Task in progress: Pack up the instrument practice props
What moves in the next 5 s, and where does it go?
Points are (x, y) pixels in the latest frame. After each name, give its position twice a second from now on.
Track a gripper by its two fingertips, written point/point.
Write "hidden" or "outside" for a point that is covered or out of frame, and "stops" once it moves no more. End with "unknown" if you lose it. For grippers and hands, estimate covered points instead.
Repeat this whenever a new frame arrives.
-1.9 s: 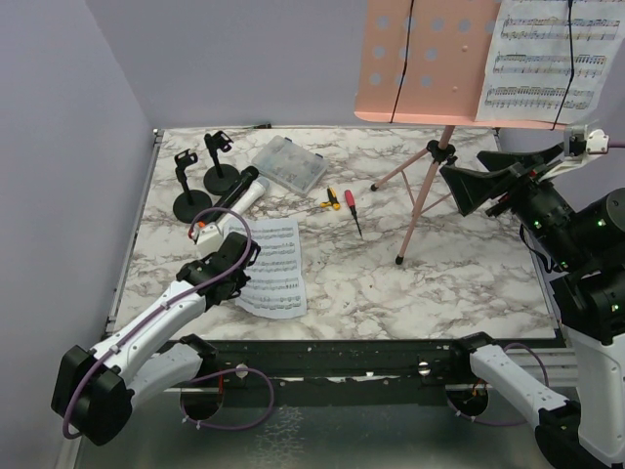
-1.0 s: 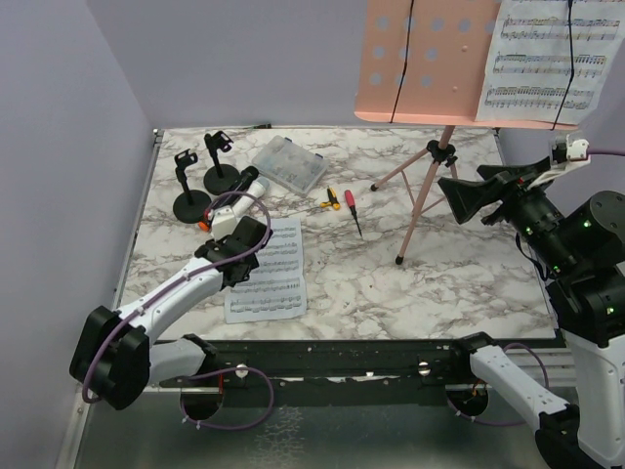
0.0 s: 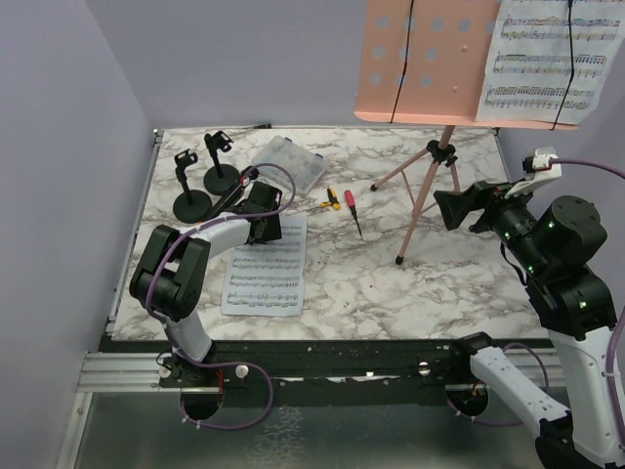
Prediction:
sheet music page: (549, 56) (549, 56) (549, 56) (549, 56) (549, 56) (549, 56) (541, 58) (528, 63) stops
pink tripod music stand: (469, 98) (469, 98) (469, 98) (469, 98) (469, 98) (469, 98) (461, 98) (448, 98) stops
robot's left gripper: (253, 238)/(274, 235) (259, 240)/(280, 238) (270, 188)/(293, 186) (284, 173)/(309, 175) (283, 180)/(308, 183) (286, 180)/(311, 184) (287, 180)/(311, 184) (290, 175)/(315, 180) (323, 174)/(346, 185) (370, 151)/(395, 165) (397, 103)/(427, 115)
robot's right gripper: (437, 190)/(474, 184) (444, 184)/(483, 181) (458, 162)/(502, 160) (425, 197)/(459, 194) (409, 207)/(436, 211) (393, 226)/(416, 232) (373, 226)/(396, 233) (354, 221)/(377, 227) (370, 209)/(395, 214) (429, 201)/(460, 202) (469, 163)/(505, 166)

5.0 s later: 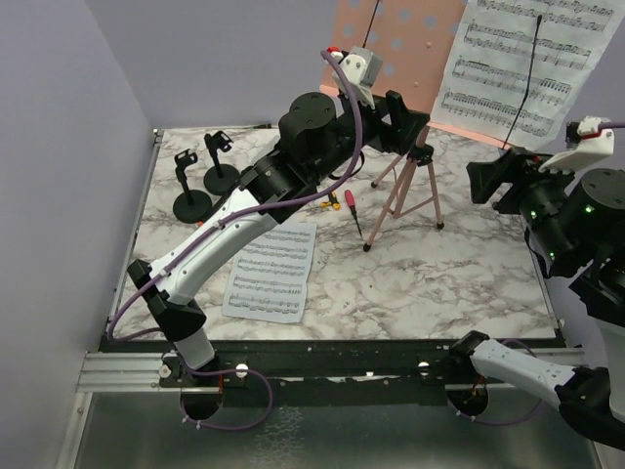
sheet music page: (524, 66) (524, 66) (524, 66) (524, 66) (523, 65) (516, 64) (507, 63) (499, 61) (495, 60) (490, 60) (482, 58)
robot's left gripper: (397, 102)/(427, 114) (419, 92)/(449, 102) (427, 88)/(454, 97) (439, 94)/(450, 97) (445, 96)/(445, 96) (434, 92)/(434, 92) (422, 89)/(422, 89) (413, 85)/(413, 85) (413, 93)/(413, 93) (408, 90)/(408, 90) (402, 86)/(402, 86)
robot's right gripper: (469, 162)/(504, 166) (493, 133)/(536, 141) (489, 92)/(530, 96) (502, 92)/(512, 93) (503, 97)/(503, 97) (527, 99)/(527, 99) (529, 101)/(530, 101) (529, 105)/(536, 106) (491, 74)/(531, 79) (515, 78)/(527, 80) (526, 86)/(527, 86)

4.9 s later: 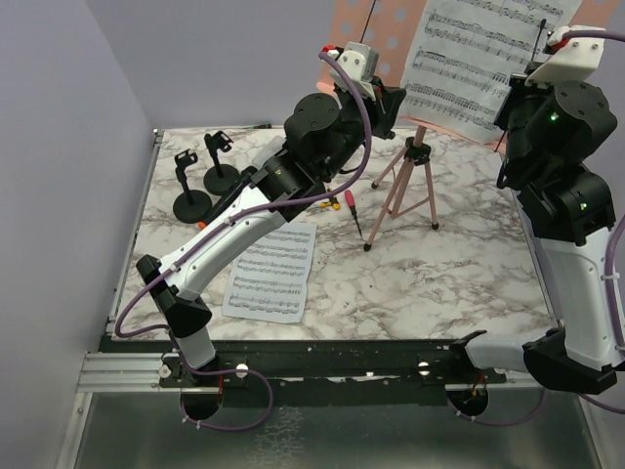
sheet music page: (483, 59) (465, 63) (413, 88) (350, 159) (288, 215) (287, 204) (289, 234) (281, 257) (275, 262) (272, 264) (270, 265)
robot's left gripper: (404, 89)/(404, 89) (389, 81)/(389, 81) (345, 84)/(345, 84) (294, 134)/(294, 134) (290, 191)/(290, 191) (280, 179)/(280, 179) (262, 234)/(262, 234) (244, 260)/(244, 260) (233, 271)/(233, 271) (231, 278)/(237, 273) (230, 258)/(254, 243)
robot's right gripper: (523, 83)/(524, 83) (531, 91)/(531, 91) (525, 86)/(526, 86) (512, 80)/(520, 82) (488, 81)/(523, 87) (496, 88)/(532, 95) (491, 92)/(528, 98) (476, 99)/(511, 103) (479, 97)/(515, 102) (481, 99)/(518, 103) (475, 119)/(527, 117)

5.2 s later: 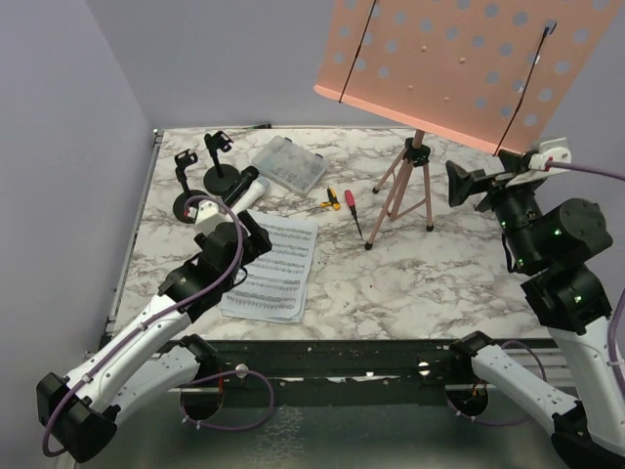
robot's left gripper: (238, 244)/(266, 232) (278, 210)/(307, 207) (342, 167)/(366, 173) (382, 144)/(403, 158) (393, 129)/(409, 143) (406, 124)/(420, 138) (409, 117)/(424, 130) (404, 112)/(423, 128) (412, 109)/(428, 122) (415, 123)/(417, 125) (412, 133)/(412, 133)
robot's right gripper: (447, 160)/(495, 149) (421, 179)/(462, 156) (410, 201)/(447, 181) (403, 215)/(437, 198) (393, 205)/(422, 202) (403, 186)/(422, 191) (410, 165)/(424, 174) (411, 159)/(423, 170) (414, 152)/(424, 161) (405, 156)/(405, 156) (412, 161)/(429, 167)

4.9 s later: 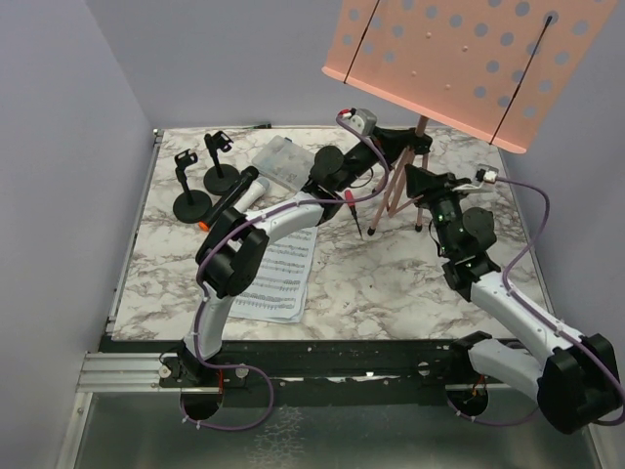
pink tripod music stand: (446, 90) (440, 94) (439, 94) (435, 94) (430, 90) (431, 90) (436, 95) (446, 101) (453, 107) (445, 104) (440, 102)
robot's left gripper: (412, 132)/(412, 132) (409, 136)/(409, 136) (407, 137)/(407, 137) (398, 130)/(406, 136) (410, 107)/(421, 117) (412, 110)/(416, 114) (419, 117)/(423, 121) (421, 124)/(425, 128) (427, 132)/(432, 136) (419, 131)/(424, 135) (411, 129)/(416, 132)
robot's right gripper: (410, 164)/(419, 167) (421, 152)/(449, 159) (406, 147)/(431, 148) (399, 153)/(420, 150) (395, 159)/(410, 155) (396, 159)/(412, 155) (411, 151)/(418, 151) (409, 171)/(430, 166) (394, 199)/(419, 191) (391, 191)/(407, 186) (395, 191)/(425, 181)

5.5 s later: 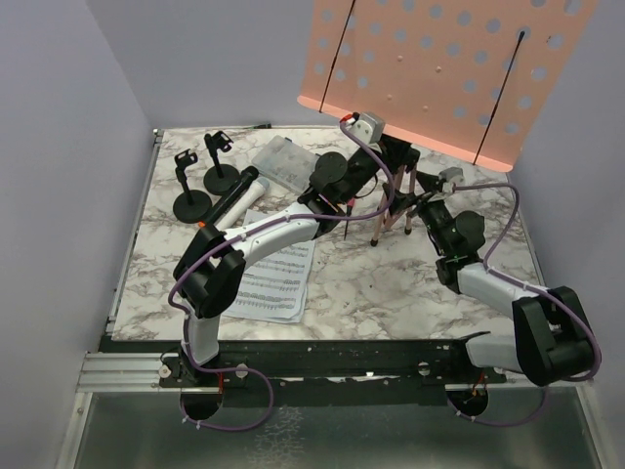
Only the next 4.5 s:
pink tripod music stand: (436, 99) (439, 101) (452, 111) (441, 112) (437, 106) (436, 106) (426, 129) (425, 172) (432, 203) (436, 202)
robot's left gripper: (408, 126)/(413, 130) (414, 129)/(419, 133) (422, 140)/(426, 144) (414, 147)/(418, 151) (407, 138)/(411, 142) (416, 146)/(419, 149) (412, 168)/(416, 170) (414, 199)/(418, 201) (442, 207)/(442, 207) (419, 210)/(422, 212)
robot's right gripper: (386, 182)/(414, 171) (384, 171)/(402, 163) (391, 183)/(406, 176) (378, 185)/(397, 174) (374, 180)/(387, 171) (379, 198)/(391, 192) (378, 222)/(387, 222) (382, 244)/(389, 249) (399, 249)/(405, 259) (393, 234)/(399, 244)

